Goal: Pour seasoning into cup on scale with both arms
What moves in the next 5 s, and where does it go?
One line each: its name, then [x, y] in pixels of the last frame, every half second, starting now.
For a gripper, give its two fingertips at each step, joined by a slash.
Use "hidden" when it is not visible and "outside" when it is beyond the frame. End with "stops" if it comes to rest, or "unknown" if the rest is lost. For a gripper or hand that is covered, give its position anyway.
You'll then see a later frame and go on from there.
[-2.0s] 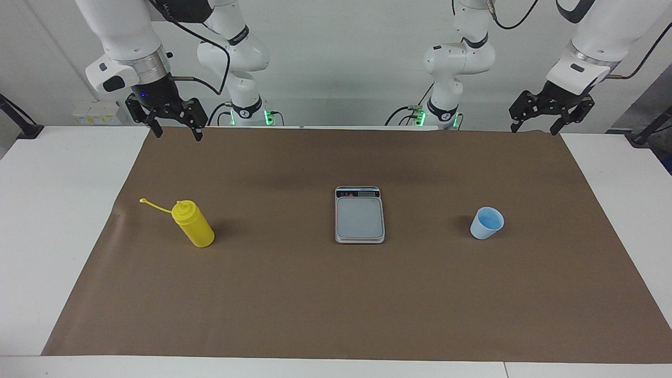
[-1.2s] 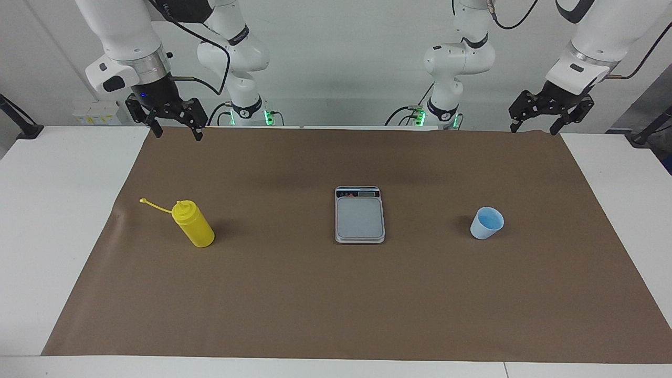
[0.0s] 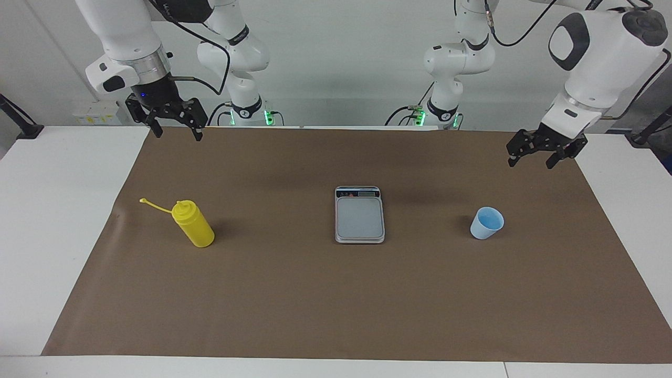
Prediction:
light blue cup: [486, 223] [486, 223] [486, 223] [486, 223] [486, 222] [487, 219] [480, 205] [455, 203] [378, 207] [363, 207] [362, 209]
robot's left gripper: [513, 161]/[549, 162] [516, 204]/[548, 203] [499, 213]/[527, 210] [487, 213]/[514, 209] [490, 216]/[503, 215] [500, 218]/[501, 217] [490, 201]/[491, 201] [432, 198]/[434, 198] [388, 204]/[389, 204] [374, 204]/[375, 204] [373, 207]/[374, 207]

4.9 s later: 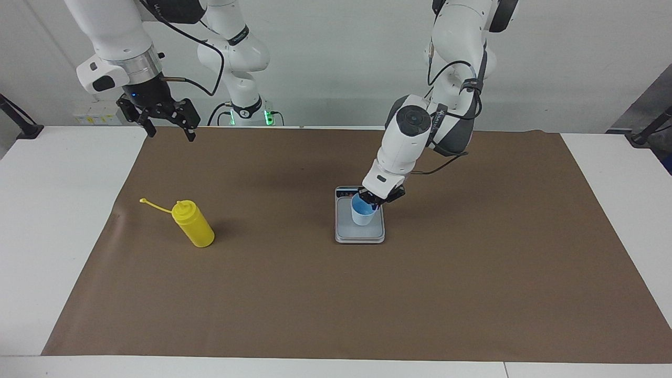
robot's left gripper: [374, 207]/[375, 207] [365, 207]/[375, 206] [394, 203]/[426, 199] [447, 191]/[481, 189] [480, 176]/[515, 178] [492, 173]/[527, 175] [506, 166]/[542, 167] [513, 148]/[550, 149] [515, 140]/[552, 141] stops
robot's right gripper: [153, 134]/[189, 138] [151, 134]/[188, 139] [154, 143]/[191, 146] [138, 168]/[174, 161] [140, 185]/[172, 172] [151, 207]/[179, 190] [165, 219]/[192, 201] [179, 230]/[205, 212] [182, 243]/[209, 224] [189, 245]/[214, 227] [196, 249]/[213, 236]

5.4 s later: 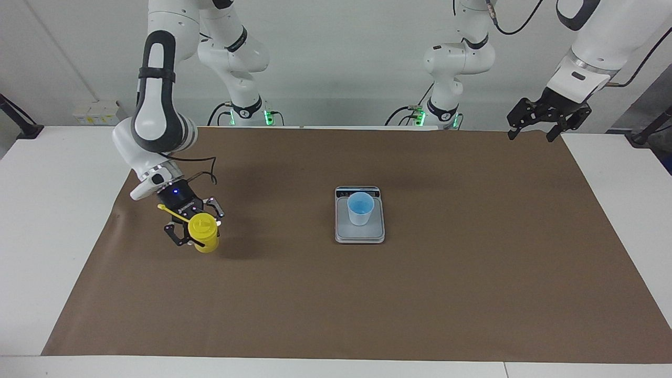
yellow squeeze bottle: [204, 232] [220, 229] [231, 228] [249, 225] [282, 218] [301, 215] [315, 215] [324, 213] stops
robot's right gripper: [205, 249]/[220, 239] [220, 247]/[232, 236] [235, 245]/[246, 235] [260, 240]/[267, 231] [286, 234]/[288, 226] [306, 231]/[303, 224] [321, 229]/[315, 223] [327, 229]/[319, 224] [333, 225]/[323, 221] stops

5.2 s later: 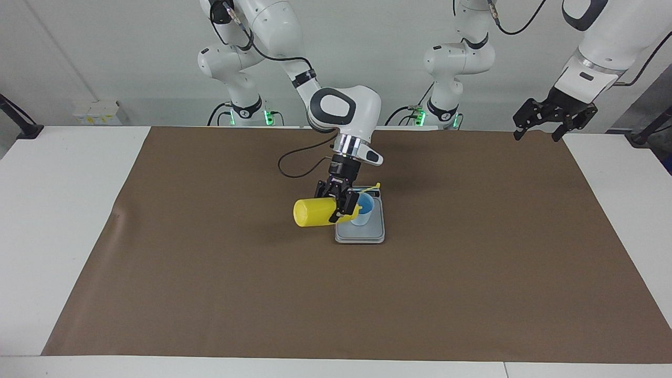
yellow squeeze bottle: [326, 211] [318, 212] [310, 213] [298, 212] [271, 211] [234, 214] [223, 219] [212, 225] [213, 228] [218, 229] [220, 230]
robot's right gripper: [331, 226]/[322, 221] [324, 225]/[315, 221] [316, 228]/[311, 223] [301, 228]/[301, 222] [272, 228]/[279, 221] [232, 232]/[243, 223] [217, 239]/[230, 229] [210, 242]/[224, 233] [215, 244]/[229, 236] [221, 244]/[234, 237] [221, 243]/[236, 235]

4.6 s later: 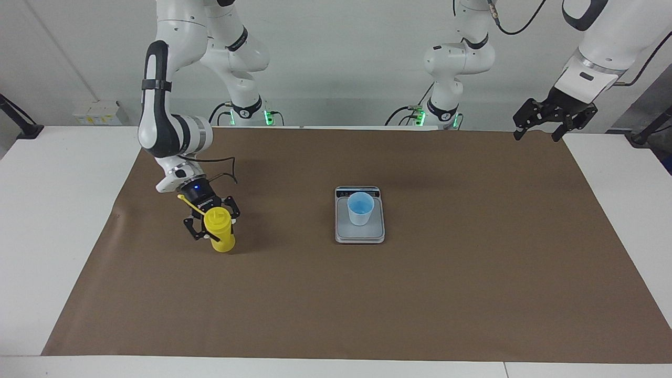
robot's right gripper: [221, 244]/[235, 236] [219, 244]/[237, 233] [211, 244]/[240, 227] [208, 241]/[238, 225] [207, 234]/[235, 219] [196, 231]/[222, 216] [178, 229]/[201, 214] [151, 227]/[172, 211] [143, 216]/[168, 194] [166, 197]/[203, 177] [181, 176]/[221, 170]

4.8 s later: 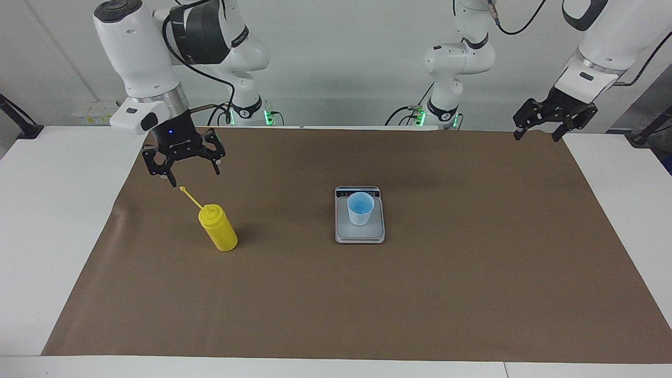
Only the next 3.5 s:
robot's right gripper: [174, 185]/[214, 173] [180, 157]/[218, 156] [176, 147]/[214, 147] stops

